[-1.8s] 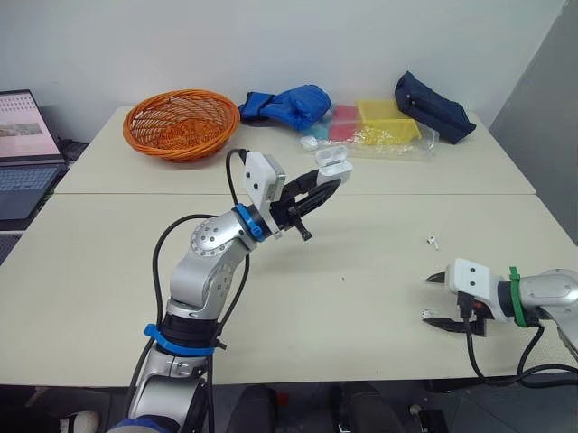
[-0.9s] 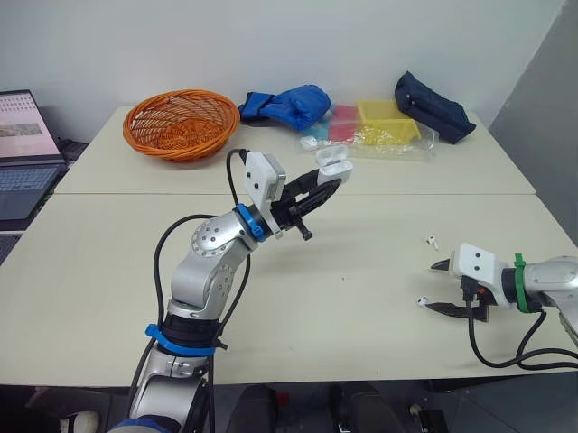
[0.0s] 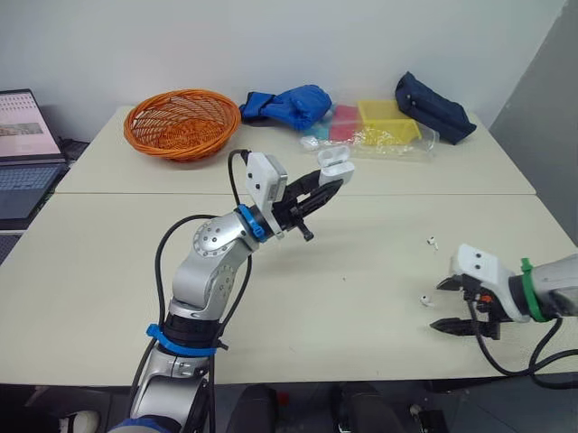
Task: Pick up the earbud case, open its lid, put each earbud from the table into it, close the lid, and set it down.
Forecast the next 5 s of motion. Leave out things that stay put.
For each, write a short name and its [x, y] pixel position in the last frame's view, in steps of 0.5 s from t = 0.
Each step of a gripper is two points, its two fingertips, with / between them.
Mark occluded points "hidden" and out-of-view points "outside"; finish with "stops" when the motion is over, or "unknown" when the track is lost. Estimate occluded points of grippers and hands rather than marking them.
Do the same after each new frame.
white earbud case: [336, 167] [334, 168] [335, 169] [336, 170] [335, 171] [334, 172] [334, 172] [334, 172] [333, 171] [332, 167] [338, 152]
white earbud: [427, 301] [428, 299] [450, 306] [466, 310] [464, 311] [463, 311] [462, 311] [461, 309] [448, 284] [391, 162] [372, 140]
left gripper: [344, 180]/[332, 169] [343, 182]/[331, 171] [343, 182]/[332, 171] [344, 183]/[332, 172] [344, 184]/[332, 173] [343, 185]/[332, 174] [342, 185]/[331, 174] [342, 185]/[331, 174] [341, 184]/[330, 173] [340, 180]/[329, 169] [349, 164]/[337, 154]
right gripper: [429, 325]/[435, 288] [414, 310]/[420, 285] [434, 304]/[437, 292] [449, 305]/[452, 296] [450, 313]/[458, 294] [451, 321]/[464, 292] [452, 322]/[465, 293] [452, 316]/[459, 302] [441, 290]/[445, 282] [382, 166]/[389, 160] [364, 141]/[372, 137]

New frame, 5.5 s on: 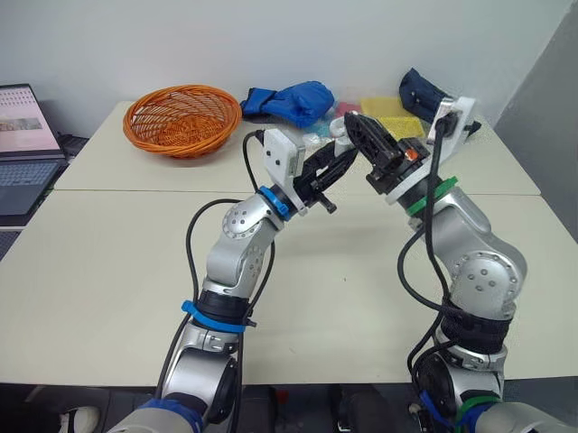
white earbud: [352, 115] [351, 118] [350, 120] [349, 120] [348, 119] [346, 117] [345, 120] [346, 123] [347, 127] stops
right gripper: [345, 115]/[353, 113] [344, 116]/[353, 115] [342, 118]/[351, 118] [341, 119]/[350, 118] [339, 118]/[349, 117] [338, 116]/[348, 116] [337, 119]/[347, 119] [338, 121]/[348, 121] [338, 126]/[349, 125] [340, 128]/[352, 126] [352, 143]/[367, 138]

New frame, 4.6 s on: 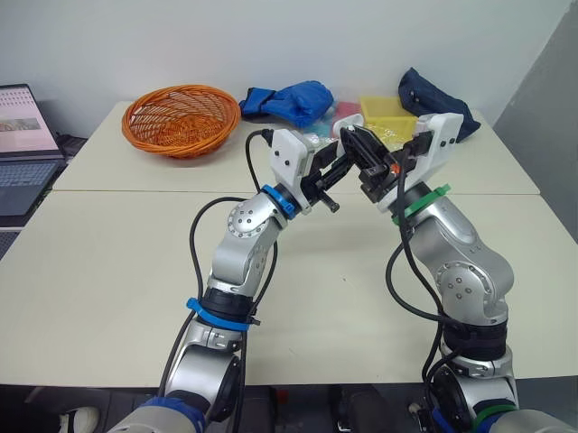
white earbud case: [349, 136] [348, 131] [346, 132] [340, 151] [336, 155] [336, 156] [337, 160] stops
white earbud: [350, 129] [346, 129] [343, 134] [335, 154] [331, 158] [332, 159] [332, 163] stops
white earbud: hidden hidden [436, 242] [434, 242] [433, 239] hidden hidden [474, 303] [484, 309] stops
left gripper: [358, 152]/[348, 140] [358, 146]/[346, 135] [355, 145]/[342, 135] [345, 166]/[334, 153] [342, 170]/[331, 158] [343, 171]/[332, 158] [343, 175]/[332, 162] stops
right gripper: [340, 128]/[352, 126] [354, 146]/[369, 139] [378, 174]/[395, 164] [428, 234]/[446, 220] [420, 242]/[448, 228] [418, 243]/[436, 234] [436, 268]/[440, 261] [466, 309]/[465, 296] [478, 320]/[474, 294] [483, 329]/[478, 295] [480, 323]/[477, 302]

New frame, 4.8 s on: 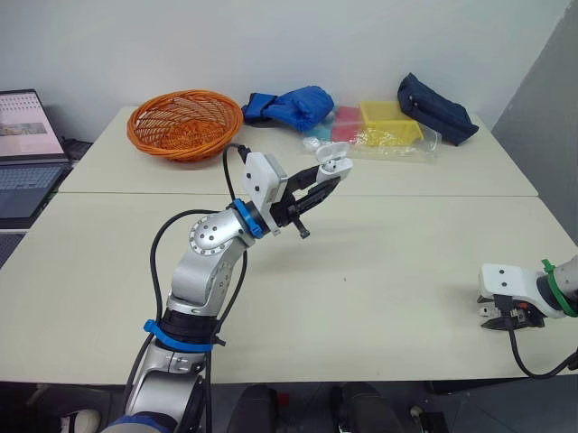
white earbud case: [334, 162] [335, 163] [339, 158] [344, 150] [346, 150] [347, 151] [347, 151] [342, 148] [346, 153] [353, 168] [359, 179]
white earbud: [330, 166] [330, 167] [334, 161] [339, 153] [342, 153] [342, 153] [343, 153] [336, 150] [341, 154] [345, 166] hidden
white earbud: [487, 312] [485, 310] [439, 237] [383, 147] [365, 123] [366, 126] [362, 137] [353, 143] [355, 149] [363, 165] hidden
left gripper: [341, 177]/[331, 164] [342, 178]/[331, 165] [346, 172]/[335, 160] [351, 164]/[339, 154] [354, 164]/[341, 154] [355, 164]/[341, 154] [355, 166]/[341, 155] [349, 162]/[336, 152] [354, 167]/[340, 157] [358, 184]/[345, 171] [363, 193]/[352, 179]
right gripper: [480, 326]/[477, 300] [478, 319]/[476, 306] [432, 242]/[435, 234] [375, 149]/[383, 143] [356, 122]/[366, 117] [356, 125]/[368, 120] [353, 136]/[364, 130] [342, 145]/[377, 130] [369, 132]/[403, 108] [387, 161]/[396, 154] [378, 166]/[381, 163]

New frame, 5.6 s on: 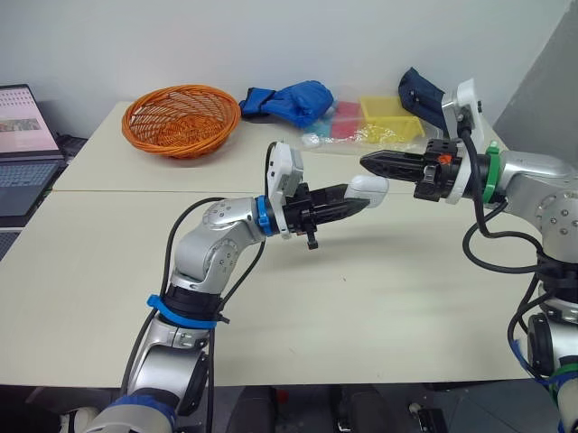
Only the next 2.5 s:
white earbud case: [367, 190] [353, 175] [332, 192] [303, 232] [291, 249] [285, 251]
left gripper: [370, 201]/[360, 186] [359, 182]/[348, 172] [338, 198]/[328, 188] [309, 235]/[301, 228] [280, 253]/[267, 247] [248, 261]/[226, 252]
right gripper: [359, 161]/[363, 158] [362, 159]/[365, 155] [368, 193]/[375, 177] [373, 257]/[385, 220] [367, 271]/[382, 231] [377, 270]/[391, 232]

